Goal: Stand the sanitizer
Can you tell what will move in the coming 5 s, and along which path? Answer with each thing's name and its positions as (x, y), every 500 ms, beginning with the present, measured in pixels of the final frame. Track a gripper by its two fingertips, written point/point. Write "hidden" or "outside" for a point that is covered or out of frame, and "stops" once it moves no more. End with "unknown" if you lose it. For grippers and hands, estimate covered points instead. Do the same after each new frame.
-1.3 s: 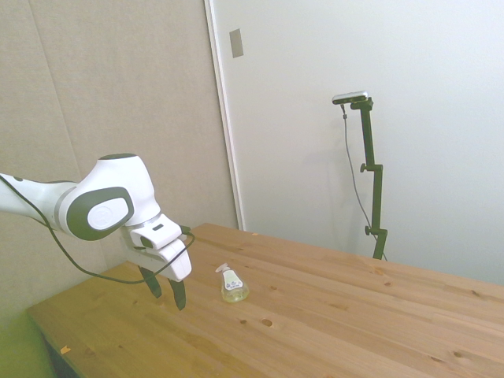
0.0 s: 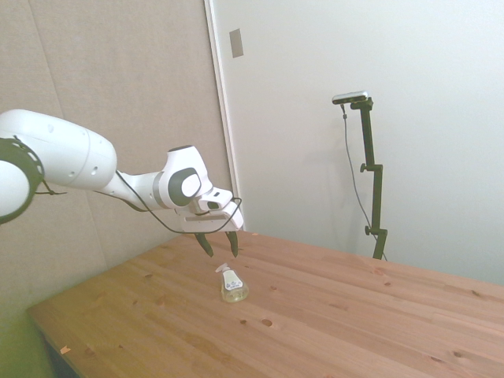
clear sanitizer pump bottle: (232, 285) (232, 285) (232, 285) (232, 285) (232, 285) (230, 286) (225, 284) (228, 270) (241, 253) (252, 244) (258, 240)
gripper: (235, 253)/(213, 253) (245, 249)/(222, 250) (240, 255)/(216, 256) (238, 265)/(214, 266) (238, 269)/(216, 270) (233, 271)/(221, 272) (229, 269)/(224, 269) (240, 244)/(236, 244) (253, 226)/(250, 225) (261, 217)/(258, 216) (260, 218)/(257, 216)

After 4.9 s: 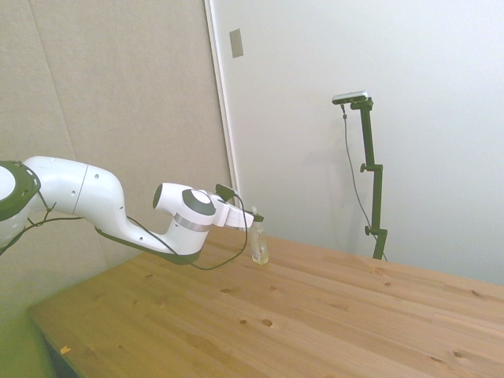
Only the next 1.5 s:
gripper: (260, 217)/(257, 216) (259, 219)/(257, 218) (261, 225)/(253, 220) (260, 223)/(246, 215)

